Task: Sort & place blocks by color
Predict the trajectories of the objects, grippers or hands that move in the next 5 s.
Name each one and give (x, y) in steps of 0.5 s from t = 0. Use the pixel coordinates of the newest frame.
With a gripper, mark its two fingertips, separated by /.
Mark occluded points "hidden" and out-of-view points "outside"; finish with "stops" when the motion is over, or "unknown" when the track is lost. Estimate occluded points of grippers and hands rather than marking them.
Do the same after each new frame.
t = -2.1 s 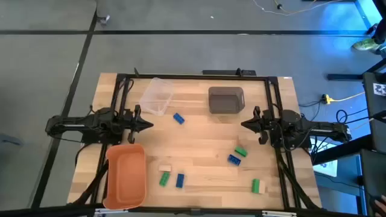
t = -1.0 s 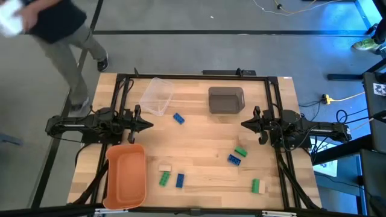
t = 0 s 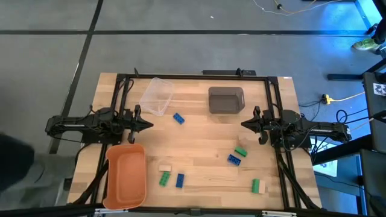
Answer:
robot's right gripper: (241, 125)/(241, 124) (241, 125)/(241, 124) (241, 125)/(241, 124) (241, 125)/(241, 124) (245, 117)/(244, 116) (264, 99)/(262, 98) (251, 127)/(255, 125) (246, 139)/(252, 135) (242, 145)/(248, 141) stops

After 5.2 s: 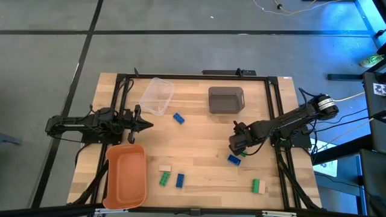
robot's left gripper: (153, 126)/(153, 126) (153, 126)/(153, 126) (153, 126)/(153, 126) (153, 126)/(153, 126) (153, 126)/(153, 126) (153, 126)/(153, 126) (153, 126)/(153, 126) (153, 126)/(153, 126) (153, 126)/(153, 126) (153, 126)/(153, 126) (148, 113)/(148, 113)
robot's right gripper: (240, 145)/(246, 141) (240, 147)/(246, 143) (237, 141)/(240, 138) (223, 106)/(227, 103) (227, 96)/(230, 93) (222, 101)/(226, 100) (219, 101)/(226, 98) (219, 94)/(226, 88) (211, 92)/(214, 85) (219, 120)/(219, 114) (220, 128)/(218, 121)

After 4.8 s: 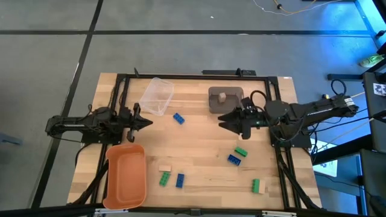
robot's left gripper: (153, 123)/(153, 123) (154, 112)/(154, 113) (163, 146)/(161, 152) (163, 162)/(160, 168) (168, 163)/(165, 172) (163, 162)/(161, 172) (165, 164)/(162, 173) (165, 162)/(162, 172) (162, 162)/(161, 167) (162, 132)/(162, 136) (178, 118)/(179, 122)
robot's right gripper: (219, 125)/(218, 118) (222, 129)/(219, 121) (228, 129)/(224, 120) (228, 130)/(224, 121) (228, 131)/(224, 122) (227, 130)/(224, 120) (227, 129)/(224, 120) (227, 128)/(224, 119) (227, 129)/(224, 119) (225, 120)/(225, 112) (203, 121)/(209, 120)

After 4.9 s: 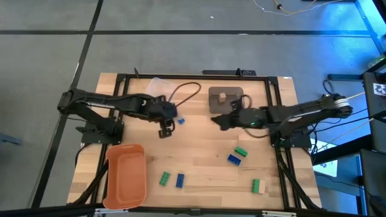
plain wooden block: hidden hidden hidden hidden (219, 111) (230, 99) (225, 92) hidden hidden hidden hidden
robot's left gripper: (174, 117)/(174, 121) (187, 121)/(188, 125) (191, 122)/(191, 127) (192, 120)/(193, 128) (178, 99)/(180, 109) (162, 86)/(164, 94) (161, 85)/(164, 93) (161, 84)/(163, 92) stops
robot's right gripper: (210, 119)/(216, 118) (192, 124)/(197, 124) (191, 124)/(195, 124) (194, 124)/(195, 124) (228, 110)/(230, 110) (237, 94)/(239, 94) (230, 98)/(232, 98) (229, 98)/(231, 97) stops

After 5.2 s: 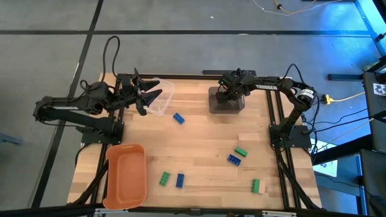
robot's right gripper: (227, 99)/(231, 98) (228, 99)/(231, 98) (227, 95)/(230, 94) (226, 87)/(230, 85) (221, 105)/(223, 103) (225, 109)/(225, 106) (220, 113)/(220, 111) (208, 117)/(208, 116) (208, 116)/(209, 112) (217, 135)/(213, 131) (257, 193)/(262, 181)

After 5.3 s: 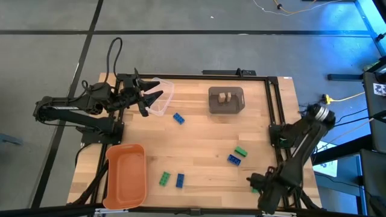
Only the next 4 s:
robot's right gripper: (264, 202)/(268, 187) (260, 193)/(263, 179) (262, 194)/(264, 180) (260, 195)/(262, 181) (261, 193)/(263, 180) (266, 184)/(267, 170) (220, 129)/(227, 121) (222, 102)/(232, 100) (223, 106)/(233, 106)

